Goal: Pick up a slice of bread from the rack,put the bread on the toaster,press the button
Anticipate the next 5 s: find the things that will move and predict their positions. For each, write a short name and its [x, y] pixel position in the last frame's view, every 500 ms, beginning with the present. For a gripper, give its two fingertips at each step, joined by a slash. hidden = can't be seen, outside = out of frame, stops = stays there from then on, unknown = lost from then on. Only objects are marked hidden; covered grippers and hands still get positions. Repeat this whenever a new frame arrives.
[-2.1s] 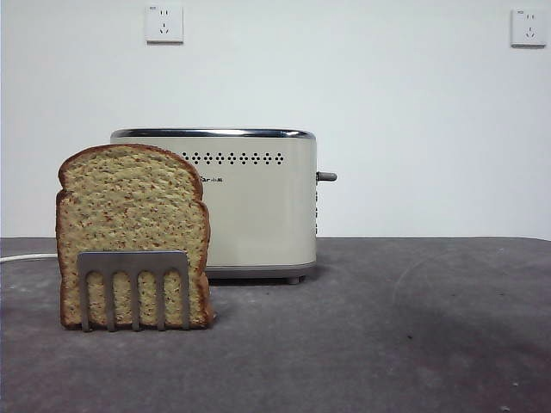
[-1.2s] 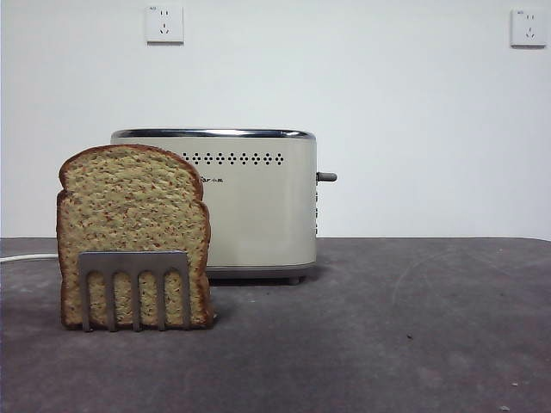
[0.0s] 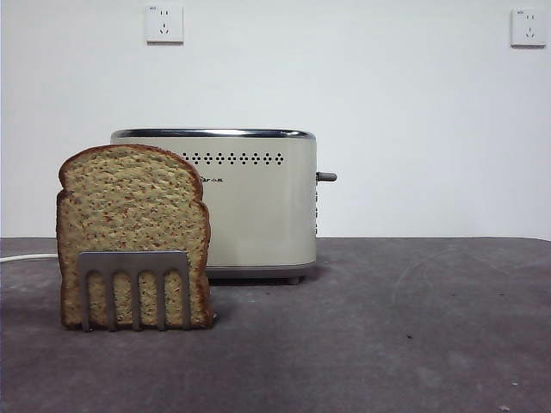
slice of bread: [133, 238] [133, 238] [133, 238] [133, 238] [137, 205] [159, 92] [190, 29] [198, 75] [203, 94] [207, 116] [208, 141]
left gripper: outside outside [123, 69]/[119, 53] [148, 155]/[147, 132] [151, 146]/[153, 142] [158, 78]/[160, 76] outside [204, 42]/[206, 40] [213, 68]/[214, 67] outside outside

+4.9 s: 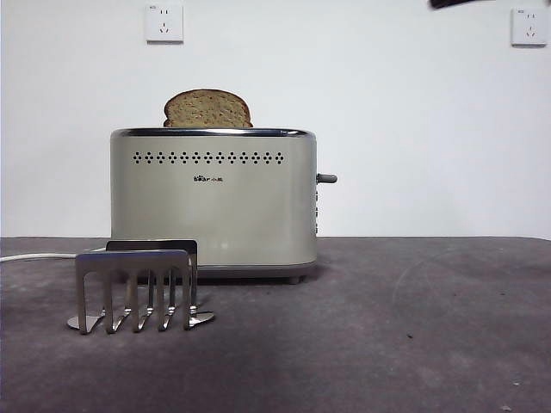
slice of bread: [208, 141] [208, 141] [208, 142] [208, 163] [208, 176] [208, 175] [208, 172] [207, 139] stops
gray toaster lever: [327, 178] [327, 178] [327, 179] [327, 203] [327, 217] [327, 217] [327, 212] [327, 176] stops
right gripper: [431, 7]/[430, 3] [367, 108]/[366, 106] [327, 149]/[326, 146] [328, 187]/[327, 185] [330, 211]/[329, 207] [330, 211]/[329, 207] [333, 200]/[332, 196] [377, 30]/[375, 27] outside outside outside

